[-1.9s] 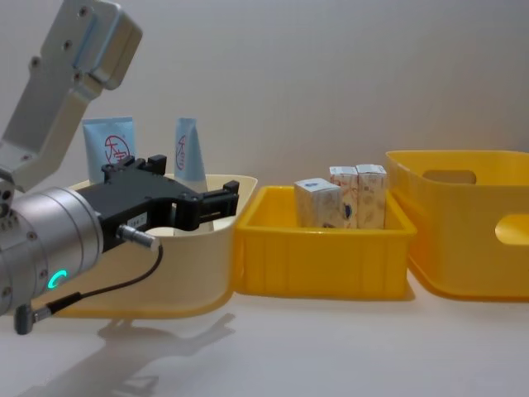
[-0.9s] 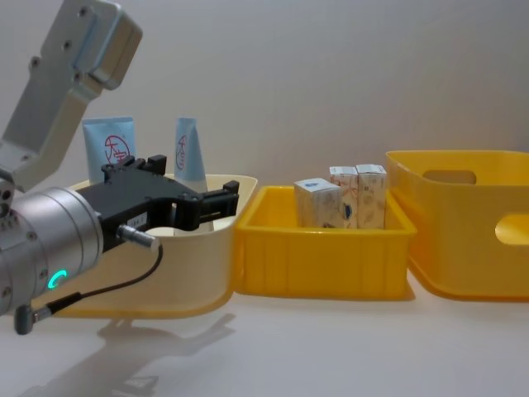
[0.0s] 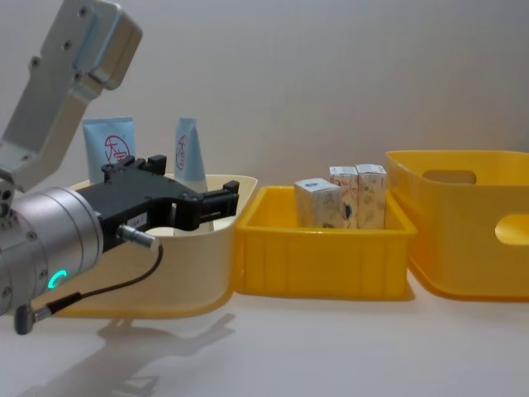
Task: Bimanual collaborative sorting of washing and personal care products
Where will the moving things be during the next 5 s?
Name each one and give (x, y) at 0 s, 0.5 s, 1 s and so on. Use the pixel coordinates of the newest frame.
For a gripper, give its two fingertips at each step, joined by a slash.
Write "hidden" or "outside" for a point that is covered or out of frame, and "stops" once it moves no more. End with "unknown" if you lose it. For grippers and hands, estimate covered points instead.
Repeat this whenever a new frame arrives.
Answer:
right gripper: outside outside outside outside outside (478, 48)/(526, 79) (431, 43)/(487, 71) (406, 43)/(466, 69) (371, 73)/(428, 88) (335, 124)/(391, 128) (318, 159)/(383, 163)

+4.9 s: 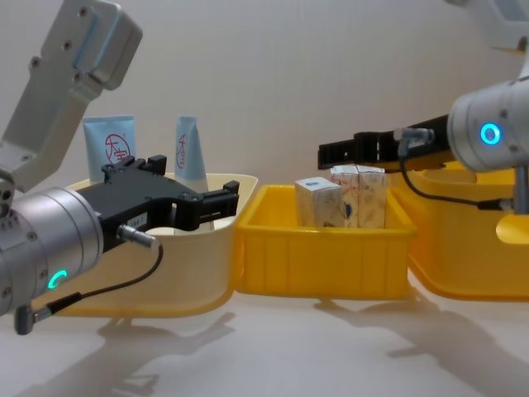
white patterned tissue pack: (320, 223) (320, 223) (320, 223) (320, 223) (328, 223) (325, 223) (325, 223) (326, 223) (328, 221) (325, 196) (326, 117)
right gripper: (321, 157)/(385, 162) (308, 164)/(375, 167) (295, 172)/(365, 172) (290, 179)/(363, 177) (310, 180)/(384, 178) (304, 188)/(378, 185) (303, 198)/(366, 196) (307, 207)/(356, 205) (312, 206)/(351, 204) (311, 180)/(349, 178) (312, 99)/(350, 98)

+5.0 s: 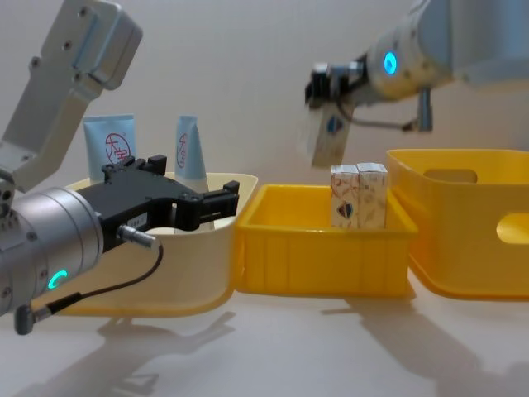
white patterned tissue pack: (326, 117) (377, 38) (454, 9) (496, 46) (502, 151) (499, 223) (482, 225) stops
left gripper: (159, 163)/(233, 190) (159, 163)/(233, 190) (159, 163)/(233, 190) (159, 163)/(233, 190) (159, 163)/(233, 190) (159, 163)/(233, 190) (159, 163)/(233, 190) (159, 163)/(233, 190) (158, 151)/(232, 178) (163, 146)/(233, 169) (165, 143)/(233, 162)
right gripper: (312, 99)/(350, 98) (363, 17)/(400, 16) (440, 0)/(478, 0) (478, 22)/(516, 22) (461, 86)/(513, 84) (436, 142)/(503, 138) (420, 165)/(496, 161) (417, 168)/(493, 166) stops

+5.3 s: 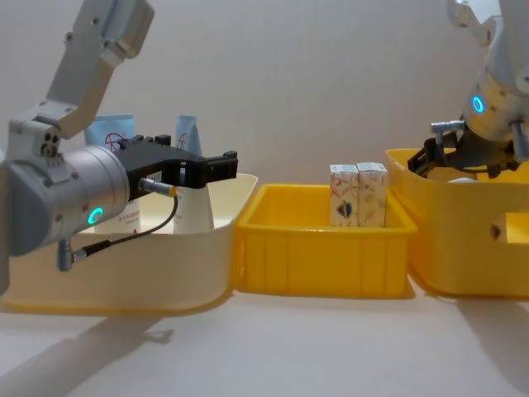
blue and white cleanser tube: (192, 194) (192, 194) (192, 194) (191, 195) (186, 195) (183, 194) (183, 194) (185, 183) (198, 128) (225, 75) (255, 23)
left gripper: (164, 143)/(231, 160) (171, 151)/(236, 169) (165, 162)/(228, 181) (159, 169)/(218, 188) (166, 174)/(206, 188) (170, 177)/(199, 187) (172, 178)/(197, 186) (174, 167)/(199, 175) (187, 115)/(212, 121) (213, 67)/(238, 70) (243, 19)/(267, 20)
right gripper: (417, 169)/(493, 168) (417, 169)/(493, 168) (417, 169)/(493, 168) (417, 169)/(493, 168) (417, 169)/(493, 168) (417, 169)/(493, 168) (417, 169)/(493, 168) (417, 169)/(493, 168) (417, 169)/(493, 168) (416, 142)/(491, 142) (415, 109)/(489, 110)

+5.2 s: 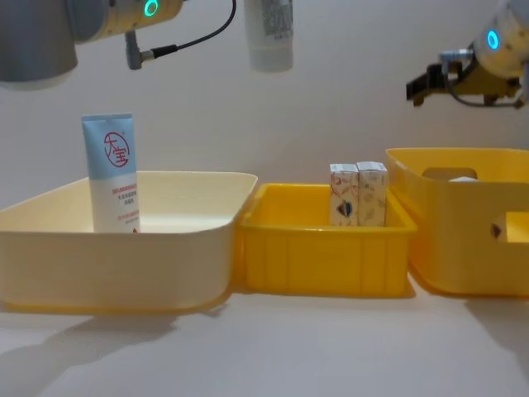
blue and white cleanser tube: (267, 2) (274, 3) (279, 7) (282, 10) (287, 13) (293, 17) (296, 20) (297, 23) (297, 28) (297, 32) (295, 35)
left gripper: (255, 0)/(279, 0) (262, 0)/(285, 0) (266, 0)/(289, 0) (269, 0)/(293, 0) (274, 0)/(297, 0) (280, 0)/(303, 0) (283, 1)/(306, 0) (284, 3)/(307, 1) (285, 5)/(309, 2) (286, 8)/(310, 3) (285, 10)/(308, 5)
right gripper: (414, 95)/(488, 97) (407, 22)/(482, 26) (393, 40)/(465, 32) (366, 74)/(430, 53) (342, 101)/(399, 70) (320, 94)/(366, 74) (296, 102)/(335, 82) (287, 103)/(330, 81) (287, 90)/(336, 71) (286, 78)/(341, 60) (272, 85)/(328, 66)

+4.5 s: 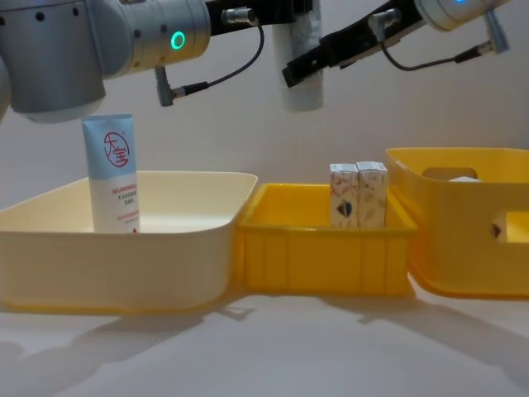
blue and white cleanser tube: (297, 32) (295, 35) (293, 39) (291, 41) (290, 41) (289, 42) (289, 42) (289, 42) (287, 42) (300, 44) (329, 51)
left gripper: (286, 8)/(310, 3) (285, 10)/(308, 5) (283, 13)/(307, 8) (283, 14)/(307, 10) (283, 14)/(307, 10) (284, 14)/(308, 10) (284, 14)/(308, 10) (284, 14)/(308, 10) (272, 16)/(320, 10) (258, 18)/(327, 9) (252, 18)/(330, 9)
right gripper: (286, 78)/(341, 60) (272, 85)/(328, 66) (259, 92)/(315, 72) (245, 95)/(303, 76) (246, 94)/(290, 80) (248, 92)/(276, 84) (248, 92)/(273, 84) (248, 92)/(273, 84) (247, 92)/(271, 84) (263, 98)/(288, 89) (298, 109)/(323, 100)

